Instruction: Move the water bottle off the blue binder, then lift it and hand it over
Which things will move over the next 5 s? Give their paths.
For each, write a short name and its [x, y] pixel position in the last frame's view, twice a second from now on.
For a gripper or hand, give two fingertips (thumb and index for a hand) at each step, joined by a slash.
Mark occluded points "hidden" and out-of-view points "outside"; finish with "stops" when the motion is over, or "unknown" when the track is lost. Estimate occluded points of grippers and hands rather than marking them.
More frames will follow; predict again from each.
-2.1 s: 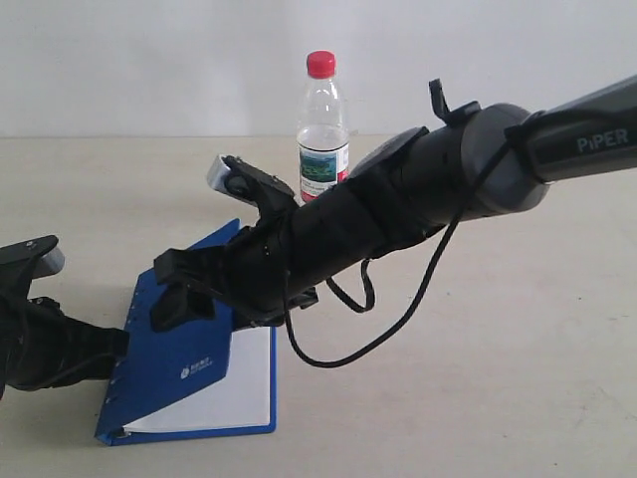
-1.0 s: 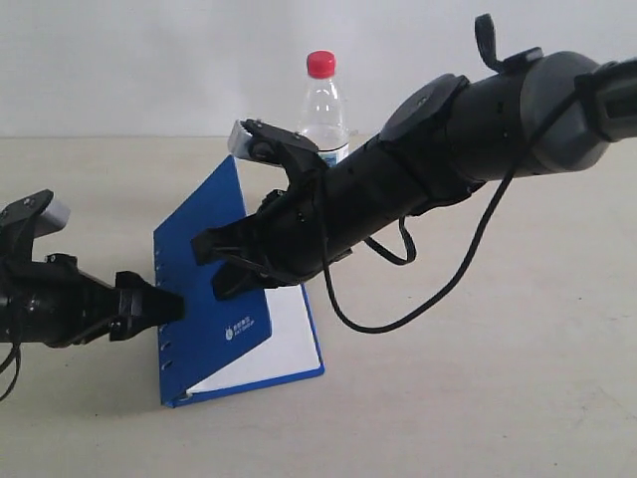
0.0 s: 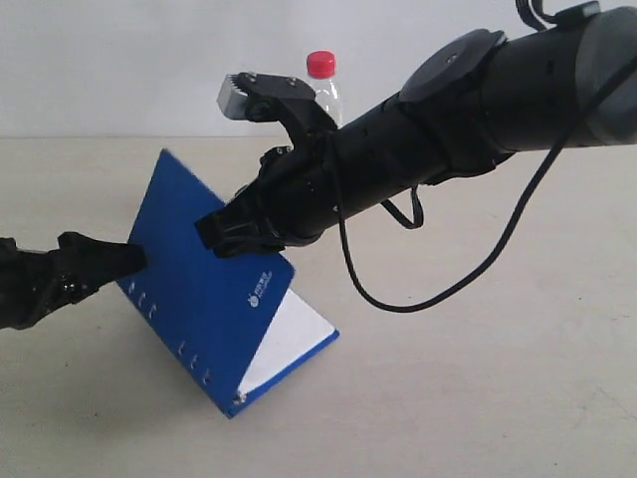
blue binder: [217, 289] [239, 339] [239, 339] [252, 335] [253, 337] [238, 341] [215, 341] [208, 342] [214, 344] [215, 346] [221, 358]
robot's left gripper: [101, 279]/[145, 257] [138, 332]/[169, 297] [153, 376]/[155, 375] [148, 358]/[151, 357] [178, 350]/[180, 349] [177, 323]/[180, 322] [159, 323]/[162, 322] [156, 325]/[158, 324] [156, 325]/[159, 325] [156, 325]/[159, 325] [158, 330]/[161, 329]
robot's right gripper: [216, 245]/[216, 245] [223, 246]/[223, 246] [359, 257]/[359, 257] [350, 287]/[350, 287] [343, 315]/[343, 315] [321, 366]/[321, 366] [294, 326]/[324, 315] [216, 322]/[255, 315] [209, 299]/[260, 292] [195, 273]/[250, 267] [247, 331]/[299, 322]

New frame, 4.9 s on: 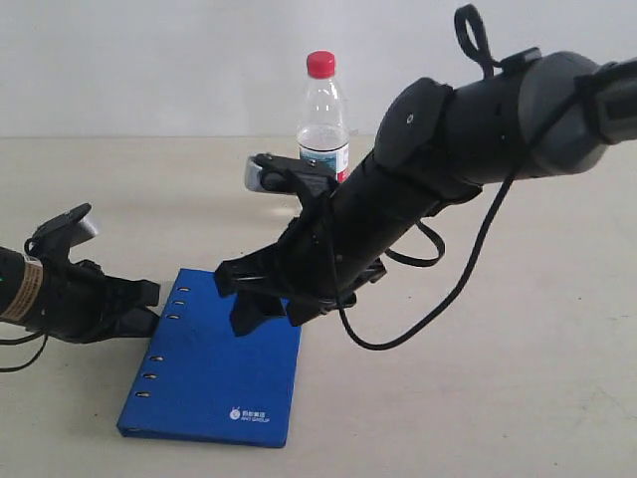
blue binder: [219, 356] [230, 361] [238, 360] [264, 366] [264, 366] [265, 366] [275, 364] [309, 354] [348, 367] [365, 376] [341, 378]
robot's left gripper: [157, 330]/[160, 329] [164, 339]/[167, 338] [157, 335]/[180, 330] [185, 341]/[209, 334] [181, 347]/[206, 340] [182, 353]/[212, 343] [217, 351]/[243, 342] [233, 320]/[255, 325] [329, 332]/[343, 349] [225, 306]/[245, 305] [227, 362]/[230, 362]
robot's right gripper: [234, 327]/[286, 319] [274, 354]/[306, 350] [291, 353]/[306, 351] [260, 331]/[290, 325] [333, 353]/[333, 353] [337, 360]/[337, 360] [339, 359]/[339, 359] [340, 352]/[340, 352] [295, 337]/[295, 337] [455, 288]/[455, 288] [412, 345]/[443, 345]

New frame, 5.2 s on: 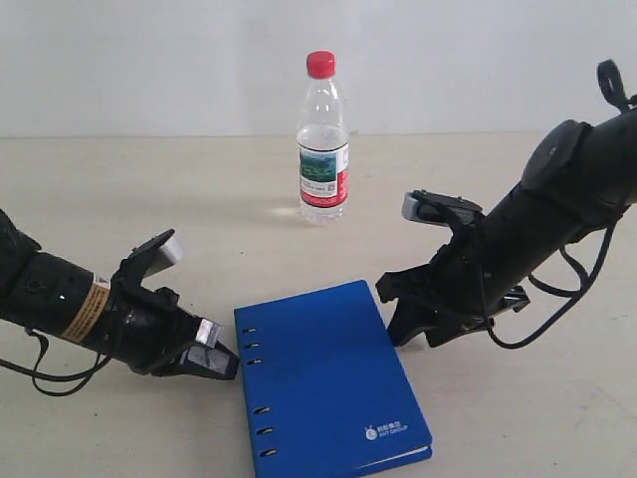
blue binder: [325, 379] [318, 368] [325, 375] [333, 382] [333, 382] [321, 385] [314, 379] [316, 371] [315, 366] [308, 333] [296, 280]
robot's left gripper: [235, 370]/[238, 369] [234, 370]/[236, 370] [237, 368]/[239, 368] [237, 368]/[239, 368] [237, 368]/[239, 368] [237, 368]/[239, 368] [235, 366]/[238, 366] [236, 366]/[238, 366] [236, 364]/[238, 364] [191, 299]/[193, 299] [192, 251]/[219, 260]
robot's right gripper: [389, 341]/[424, 342] [313, 309]/[340, 318] [325, 265]/[351, 276] [362, 348]/[405, 353] [352, 352]/[393, 357] [344, 363]/[385, 366] [312, 322]/[350, 328] [329, 347]/[344, 349] [297, 335]/[319, 342] [297, 310]/[297, 310] [285, 250]/[285, 250]

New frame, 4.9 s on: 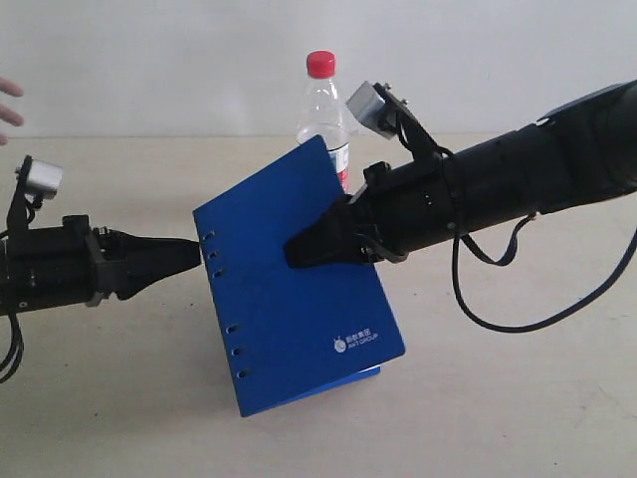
blue binder: [296, 276] [296, 290] [312, 315] [323, 309] [302, 306] [325, 332] [326, 334] [319, 299] [154, 206] [166, 197] [174, 197]
human hand: [0, 30]/[22, 93] [89, 51]/[123, 126] [110, 55]/[144, 129] [179, 60]/[214, 138] [181, 60]/[218, 137] [181, 65]/[215, 142] [175, 60]/[209, 138] [171, 58]/[206, 135] [187, 44]/[225, 128] [190, 114]/[251, 109] [198, 125]/[250, 98]
robot's left gripper: [194, 253]/[205, 256] [225, 267]/[257, 277] [256, 271]/[286, 284] [266, 264]/[280, 280] [254, 263]/[259, 305] [259, 258]/[263, 349] [296, 294]/[298, 388] [311, 276]/[320, 309] [99, 163]/[124, 163] [151, 172]/[162, 164] [162, 172]/[171, 163]
robot's right gripper: [286, 254]/[287, 254] [284, 248]/[284, 248] [285, 245]/[285, 245] [264, 231]/[304, 219] [308, 144]/[344, 108] [309, 144]/[346, 109] stops

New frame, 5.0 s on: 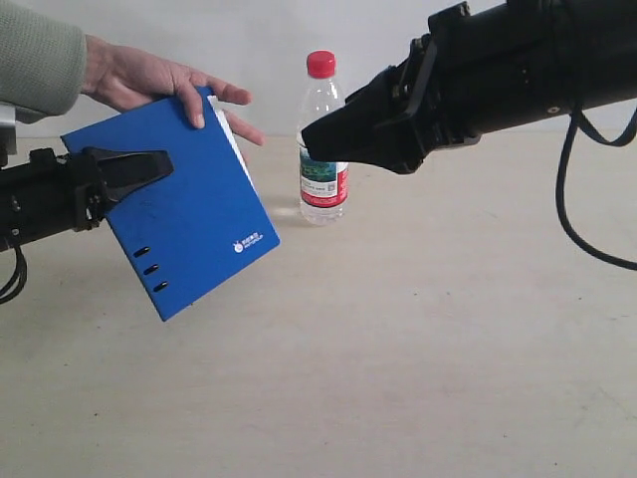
blue binder: [174, 197] [153, 197] [142, 191] [131, 202] [147, 207] [157, 205] [143, 187] [153, 172] [160, 178] [156, 183] [156, 184]
human hand: [199, 125]/[250, 98] [179, 125]/[234, 102] [161, 117]/[212, 94] [151, 122]/[196, 125] [161, 124]/[179, 104] [174, 123]/[213, 123] [185, 109]/[204, 119] [196, 94]/[190, 99] [201, 97]/[194, 101] stops
robot's left gripper: [161, 174]/[173, 163] [76, 177]/[88, 157] [4, 196]/[7, 194] outside outside outside outside outside outside outside outside
robot's right gripper: [307, 144]/[345, 113] [306, 144]/[345, 114] [319, 133]/[334, 122] outside outside outside outside stops

